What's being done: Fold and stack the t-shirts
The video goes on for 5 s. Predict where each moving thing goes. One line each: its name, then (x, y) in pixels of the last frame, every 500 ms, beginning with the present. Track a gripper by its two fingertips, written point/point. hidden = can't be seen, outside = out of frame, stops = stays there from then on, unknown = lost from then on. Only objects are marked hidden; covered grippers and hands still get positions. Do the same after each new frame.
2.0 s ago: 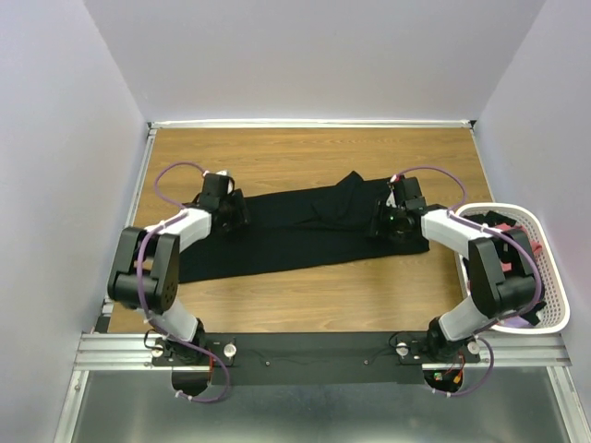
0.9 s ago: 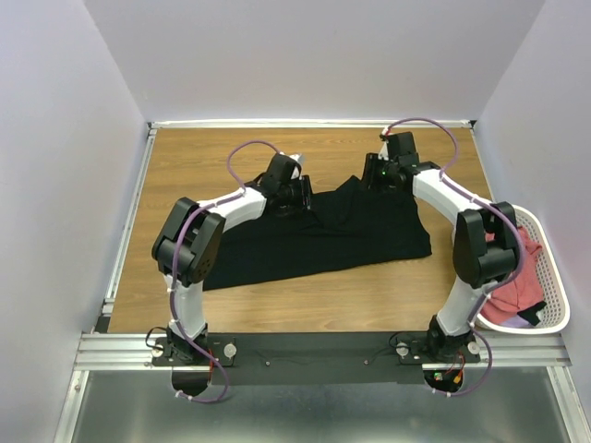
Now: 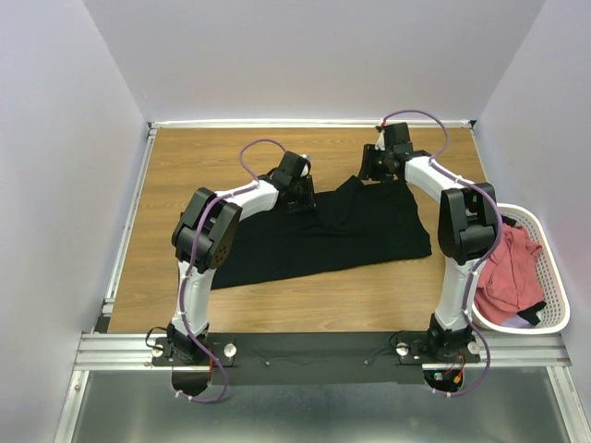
robot's left gripper: (313, 210)/(317, 209) (315, 210)/(315, 210) (314, 209)/(314, 209) (309, 202)/(309, 202) (310, 193)/(310, 193) (313, 193)/(313, 193) (317, 203)/(317, 203) (320, 210)/(320, 210) (324, 219)/(324, 219) (320, 222)/(327, 225) (295, 215)/(322, 220)
robot's right gripper: (359, 177)/(371, 178) (351, 172)/(362, 172) (349, 176)/(349, 176) (348, 171)/(348, 171) (352, 170)/(352, 170) (360, 170)/(360, 170) (369, 178)/(369, 178) (375, 192)/(375, 192) (379, 196)/(379, 196) (372, 184)/(383, 184) (342, 192)/(352, 191)

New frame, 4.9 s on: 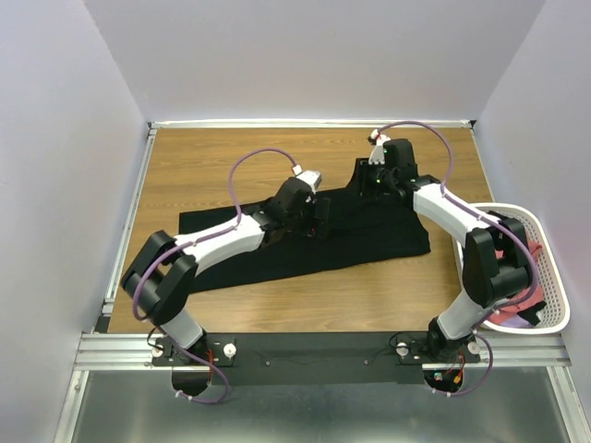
black t-shirt: (306, 234) (304, 235) (306, 232) (310, 219) (319, 227) (322, 231) (323, 229) (325, 221) (332, 215) (339, 210) (339, 210)
robot's left gripper: (302, 221)/(328, 228) (244, 200)/(272, 197) (236, 224)/(260, 218) (268, 240)/(290, 236) (290, 265)/(312, 267) (266, 215)/(294, 216) (206, 214)/(236, 208) (204, 210)/(234, 205) (221, 208)/(249, 209) (258, 241)/(283, 244) (263, 259)/(289, 264)
robot's right gripper: (346, 189)/(357, 188) (356, 218)/(367, 221) (374, 212)/(384, 217) (358, 155)/(368, 158) (346, 152)/(354, 155) (357, 154)/(367, 157) (337, 184)/(345, 188) (338, 179)/(346, 181) (348, 172)/(356, 172) (359, 180)/(372, 182) (354, 294)/(372, 295)

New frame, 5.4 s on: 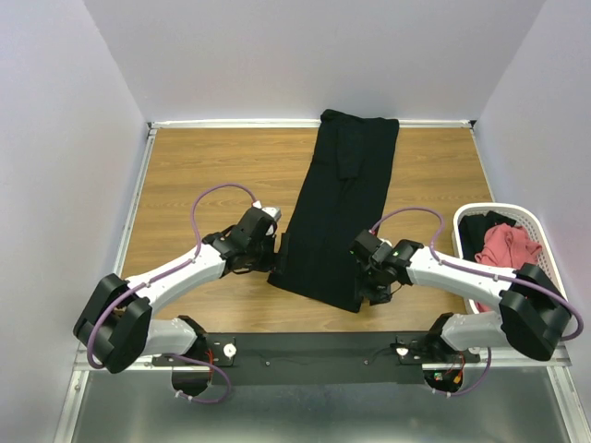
black t-shirt: (339, 210) (339, 210) (339, 210) (339, 210) (339, 210) (339, 211) (339, 216) (342, 206) (344, 191) (344, 187) (344, 186)
robot's left gripper: (263, 264)/(288, 268) (264, 268)/(290, 273) (271, 269)/(293, 274) (265, 271)/(284, 275) (270, 275)/(279, 277) (274, 279)/(274, 279) (274, 284)/(274, 284) (283, 260)/(283, 260) (295, 196)/(295, 196) (295, 191)/(295, 191) (295, 196)/(295, 196)
robot's right gripper: (356, 300)/(369, 302) (354, 305)/(364, 306) (355, 306)/(355, 306) (355, 306)/(355, 306) (355, 306)/(355, 306) (357, 306)/(357, 306) (361, 313)/(361, 313) (366, 278)/(366, 278) (384, 224)/(384, 224) (383, 210)/(383, 210) (381, 208)/(381, 208)

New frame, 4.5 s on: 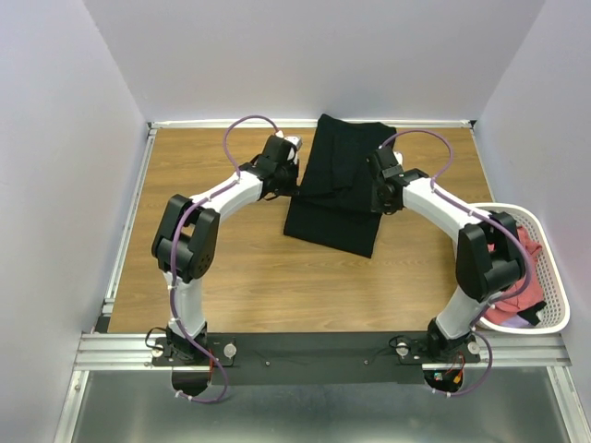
black t-shirt: (344, 187) (344, 186) (344, 186) (344, 186) (344, 186) (336, 197) (330, 204) stops
robot's left gripper: (295, 191)/(295, 191) (295, 196)/(295, 196) (283, 191)/(306, 194) (286, 193)/(310, 196) (296, 222)/(311, 224) (294, 229)/(309, 232) (287, 251)/(303, 254) (294, 219)/(308, 219) (288, 220)/(302, 220) (284, 259)/(299, 261) (277, 266)/(293, 267)
robot's right gripper: (382, 209)/(382, 209) (381, 207)/(381, 207) (381, 208)/(383, 208) (351, 200)/(356, 200) (338, 214)/(338, 214) (345, 191)/(346, 191) (349, 192)/(350, 192) (359, 211)/(360, 211) (368, 220)/(369, 220) (365, 257)/(366, 258) (370, 271)/(372, 272)

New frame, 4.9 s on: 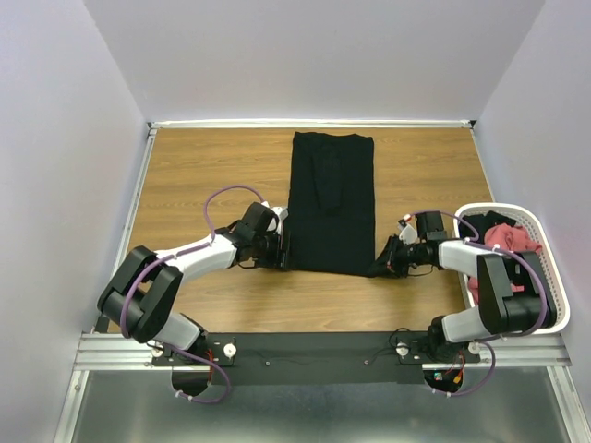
robot's left gripper: (278, 265)/(294, 267) (288, 249)/(305, 250) (293, 265)/(308, 267) (268, 246)/(296, 248) (250, 255)/(279, 255) (250, 257)/(279, 257) (252, 261)/(280, 262) (260, 262)/(287, 263) (274, 264)/(295, 266) (285, 266)/(297, 267) (290, 268)/(295, 268)
robot's right gripper: (368, 271)/(370, 272) (376, 269)/(378, 270) (377, 271)/(379, 272) (381, 254)/(387, 257) (375, 268)/(391, 271) (373, 273)/(386, 275) (372, 273)/(380, 274) (373, 274)/(373, 274) stops

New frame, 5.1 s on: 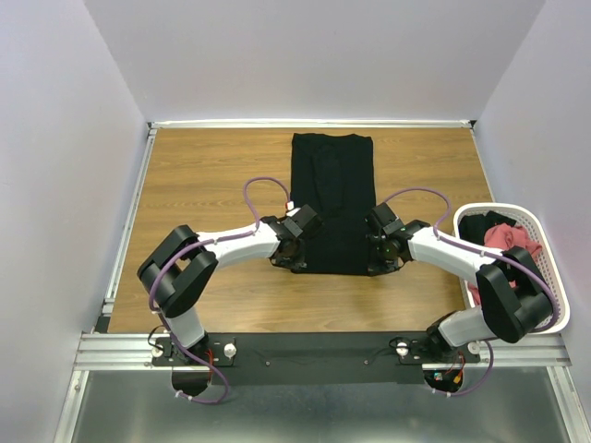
black t-shirt: (333, 205) (324, 235) (316, 257) (312, 243) (307, 228) (305, 220) (304, 220) (304, 220) (305, 222) (317, 233) (331, 246)
robot's left gripper: (295, 268)/(295, 268) (289, 293)/(289, 293) (296, 329)/(296, 329) (279, 254)/(279, 254) (262, 216)/(262, 216) (260, 211)/(260, 211) (248, 210)/(266, 207) (248, 170)/(267, 168) (260, 191)/(268, 190) (269, 237)/(275, 236) (298, 256)/(307, 255)
robot's right gripper: (373, 273)/(373, 273) (374, 287)/(374, 287) (391, 295)/(391, 295) (366, 218)/(366, 218) (342, 187)/(342, 187) (336, 185)/(336, 185) (338, 188)/(350, 187) (322, 214)/(334, 214) (338, 236)/(346, 236) (364, 214)/(373, 214) (351, 191)/(363, 191)

